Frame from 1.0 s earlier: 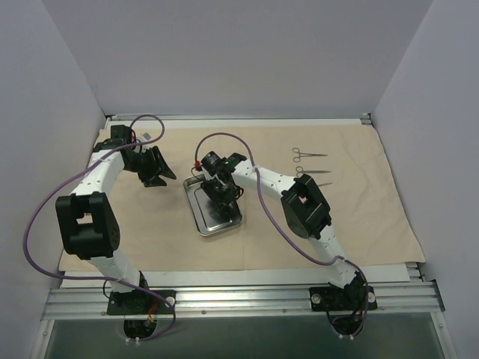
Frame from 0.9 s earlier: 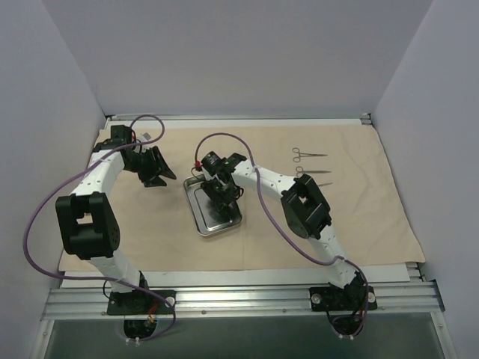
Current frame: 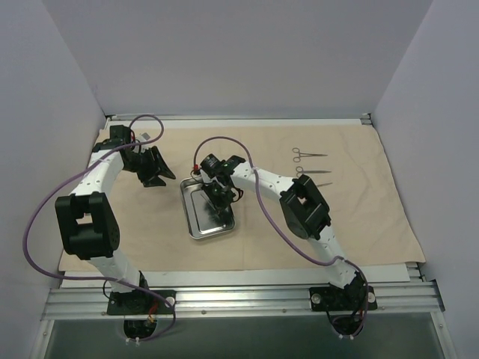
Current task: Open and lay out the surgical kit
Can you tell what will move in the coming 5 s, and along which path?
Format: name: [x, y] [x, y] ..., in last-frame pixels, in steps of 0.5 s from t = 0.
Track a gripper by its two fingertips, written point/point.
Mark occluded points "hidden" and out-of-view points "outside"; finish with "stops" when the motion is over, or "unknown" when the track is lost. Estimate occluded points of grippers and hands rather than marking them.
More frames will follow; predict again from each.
slim metal tweezers: [212, 205] [210, 206] [218, 181] [233, 184] [238, 187] [279, 178] [319, 200] [321, 203] hidden hidden hidden
left gripper: [176, 178]/[166, 185] [175, 177]/[165, 184] [175, 177]/[165, 183] [187, 167]/[178, 177] [202, 172]/[194, 180] [206, 174]/[197, 182] [208, 176]/[200, 185] [209, 177]/[200, 185] [209, 181]/[198, 189] [209, 185]/[197, 194] [210, 188]/[195, 197]
right gripper: [219, 213]/[223, 211] [212, 209]/[216, 208] [226, 189]/[229, 188] [242, 194]/[245, 192] [247, 198]/[250, 197] [277, 189]/[280, 187] [309, 202]/[311, 199] [311, 204]/[312, 200] [301, 202]/[306, 200] [289, 199]/[298, 200] [280, 196]/[293, 200]

